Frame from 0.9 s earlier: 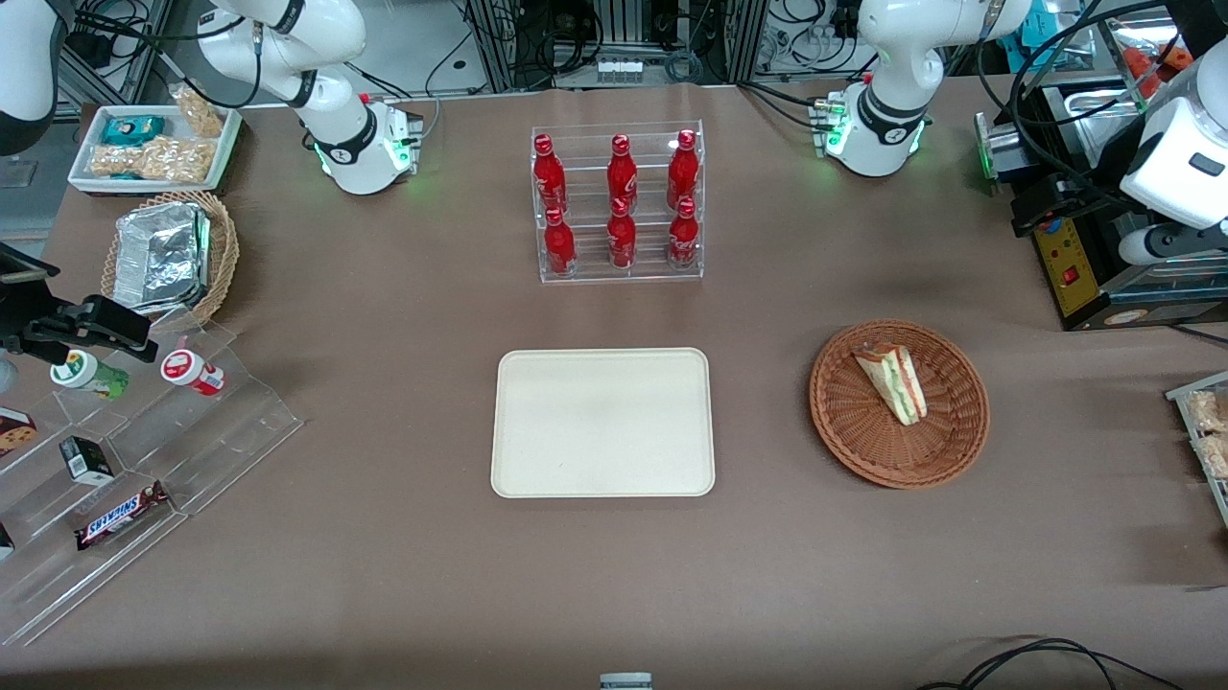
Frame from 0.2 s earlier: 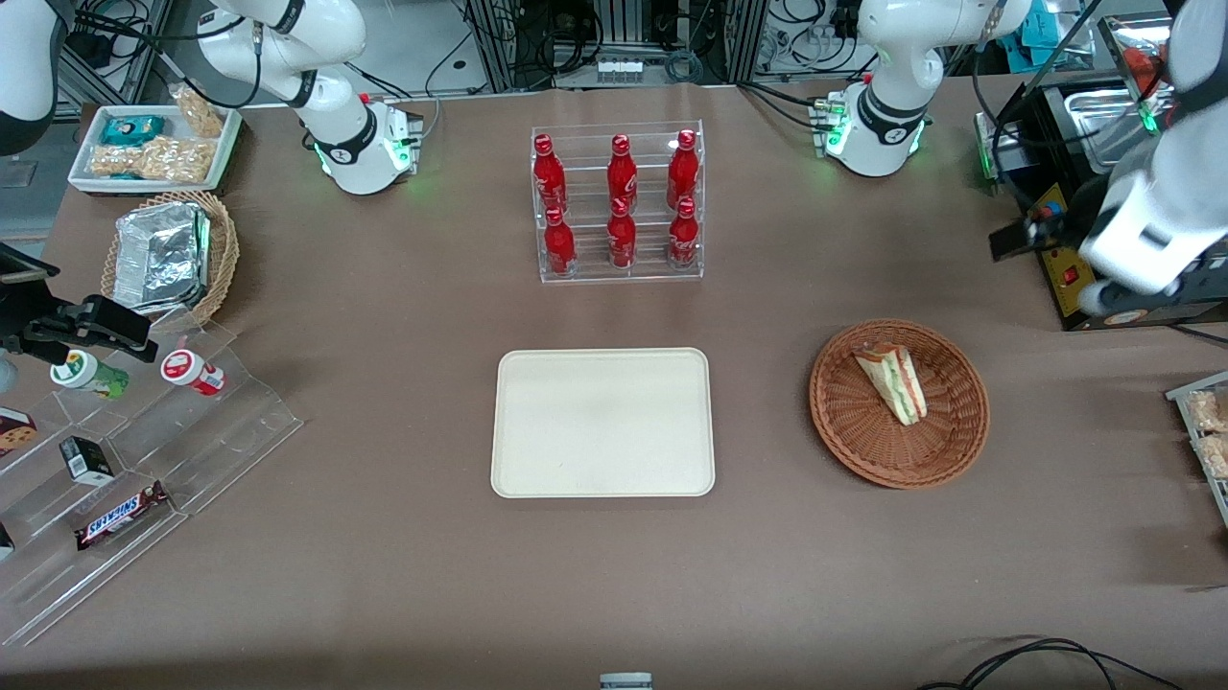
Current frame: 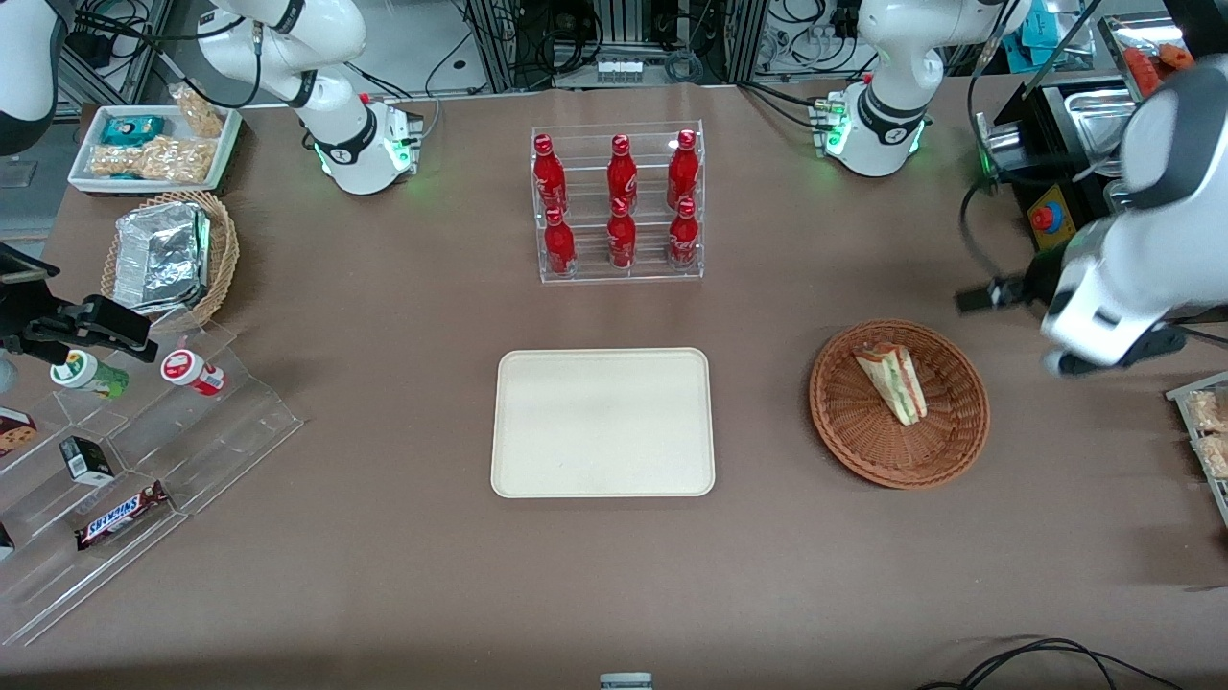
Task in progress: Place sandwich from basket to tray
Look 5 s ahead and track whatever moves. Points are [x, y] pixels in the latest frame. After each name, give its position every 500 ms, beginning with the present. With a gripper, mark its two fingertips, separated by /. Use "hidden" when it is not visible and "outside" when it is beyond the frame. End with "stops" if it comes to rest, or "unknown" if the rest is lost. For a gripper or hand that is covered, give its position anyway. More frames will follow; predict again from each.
wrapped triangular sandwich: [892, 383] [892, 383] [892, 383] [892, 383] [892, 383] [892, 383] hidden [859, 391] [741, 398] [651, 400] [605, 406]
gripper: [963, 299]/[1031, 281] [896, 383]/[945, 355] [871, 408]/[908, 374] [862, 399]/[901, 367] [892, 387]/[937, 357] [881, 380]/[926, 352] [882, 393]/[900, 375] [890, 409]/[898, 399] [751, 386]/[758, 382] [646, 379]/[654, 379] [602, 393]/[610, 394]

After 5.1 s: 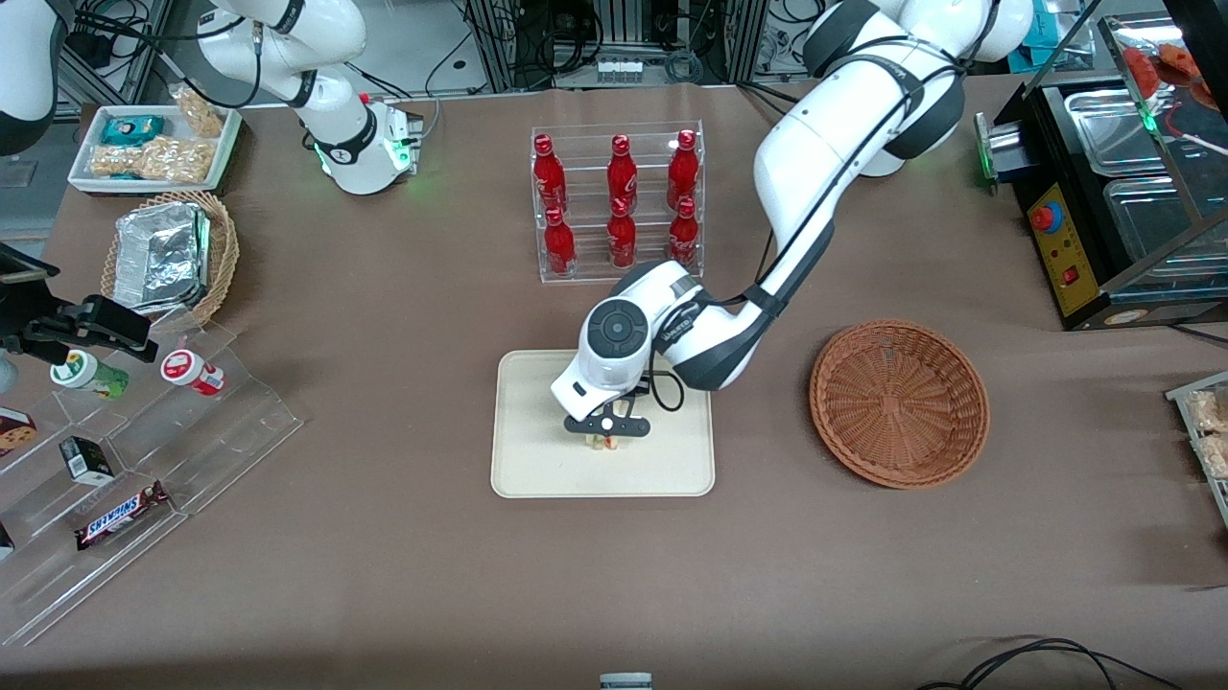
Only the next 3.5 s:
gripper: [602, 396]/[610, 396] [585, 408]/[616, 408] [647, 408]/[711, 397] [876, 330]/[951, 315] [1004, 298]/[1077, 281] [1019, 254]/[1096, 245] [1012, 235]/[1095, 228] [1013, 235]/[1096, 228]

